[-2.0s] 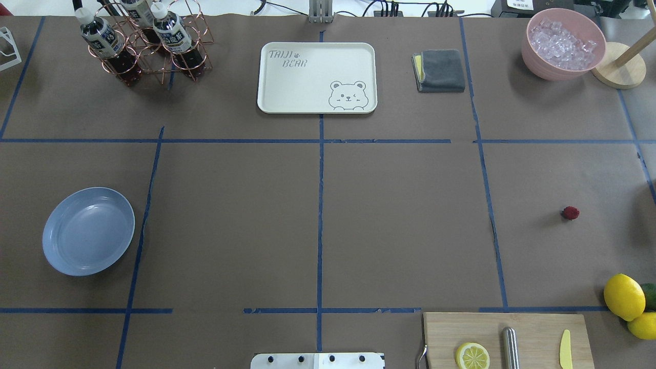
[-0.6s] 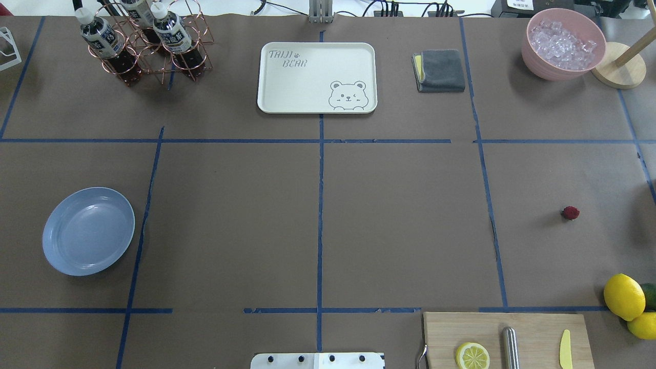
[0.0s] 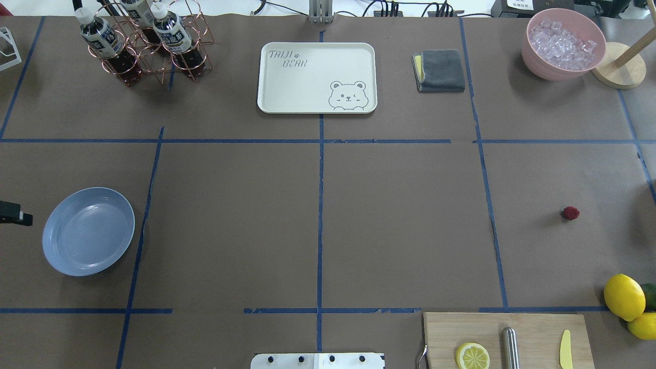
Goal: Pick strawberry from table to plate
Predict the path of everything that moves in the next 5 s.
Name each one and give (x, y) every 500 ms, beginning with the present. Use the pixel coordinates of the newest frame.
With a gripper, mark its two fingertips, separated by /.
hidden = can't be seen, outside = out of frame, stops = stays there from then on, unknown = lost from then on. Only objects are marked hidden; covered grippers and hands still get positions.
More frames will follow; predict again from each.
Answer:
blue plate: (88, 231) (88, 231) (89, 231) (90, 232) (85, 228) (142, 170) (258, 166) (305, 198) (321, 215) stops
robot's left gripper: outside/(29, 221) (27, 249)/(61, 239) (31, 244)/(61, 236) (48, 239)/(52, 238) (40, 239)/(42, 238) (86, 183)/(87, 182) (215, 184)/(217, 183) (267, 222)/(269, 221) (279, 234)/(281, 232) (248, 221)/(275, 203) (220, 198)/(256, 176)
robot's right gripper: outside outside outside outside outside outside (594, 139)/(632, 143) (568, 153)/(606, 157) (560, 157)/(598, 160) (546, 170)/(584, 171) (542, 196)/(580, 195)

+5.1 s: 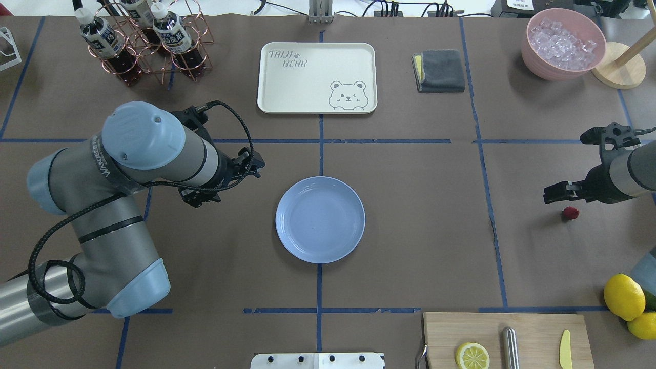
red strawberry: (570, 213) (570, 213) (570, 213) (570, 213) (568, 213) (560, 193) (492, 152) (410, 167) (347, 195) (324, 212) (321, 217)
robot's left gripper: (219, 197)/(255, 175) (218, 195)/(255, 174) (217, 194)/(254, 172) (217, 191)/(253, 169) (216, 188)/(253, 166) (198, 165)/(235, 144) (161, 136)/(202, 122) (113, 126)/(157, 119) (59, 121)/(106, 121) (39, 114)/(86, 116) (36, 112)/(84, 114)
robot's right gripper: (545, 199)/(583, 198) (552, 208)/(588, 205) (550, 209)/(584, 206) (553, 209)/(581, 207) (560, 209)/(572, 208) (554, 188)/(566, 188) (489, 145)/(502, 146) (399, 163)/(413, 164) (339, 191)/(352, 192) (317, 208)/(330, 209) (316, 213)/(329, 214)

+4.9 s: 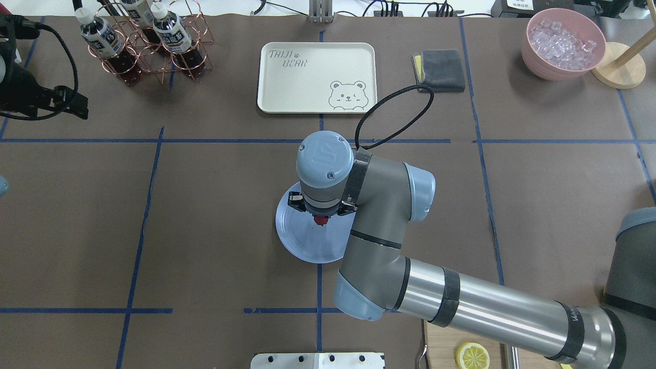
robot's left gripper: (36, 112)/(84, 115) (34, 111)/(82, 113) (33, 110)/(81, 112) (10, 98)/(58, 103) outside outside outside outside stops
robot's right gripper: (315, 213)/(328, 214) (316, 213)/(329, 215) (299, 208)/(336, 212) (325, 182)/(369, 187) (432, 149)/(480, 145) (586, 129)/(628, 118) outside outside outside outside outside

